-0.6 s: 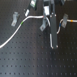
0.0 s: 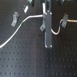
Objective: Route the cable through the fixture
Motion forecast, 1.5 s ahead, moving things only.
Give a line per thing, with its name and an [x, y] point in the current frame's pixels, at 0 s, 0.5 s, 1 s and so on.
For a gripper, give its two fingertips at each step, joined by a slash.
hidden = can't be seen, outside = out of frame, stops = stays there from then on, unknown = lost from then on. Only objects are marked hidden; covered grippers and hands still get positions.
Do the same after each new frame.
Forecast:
robot gripper: [44, 18]/[44, 16] [44, 17]/[44, 15] [43, 18]/[44, 15] [42, 18]/[43, 16]

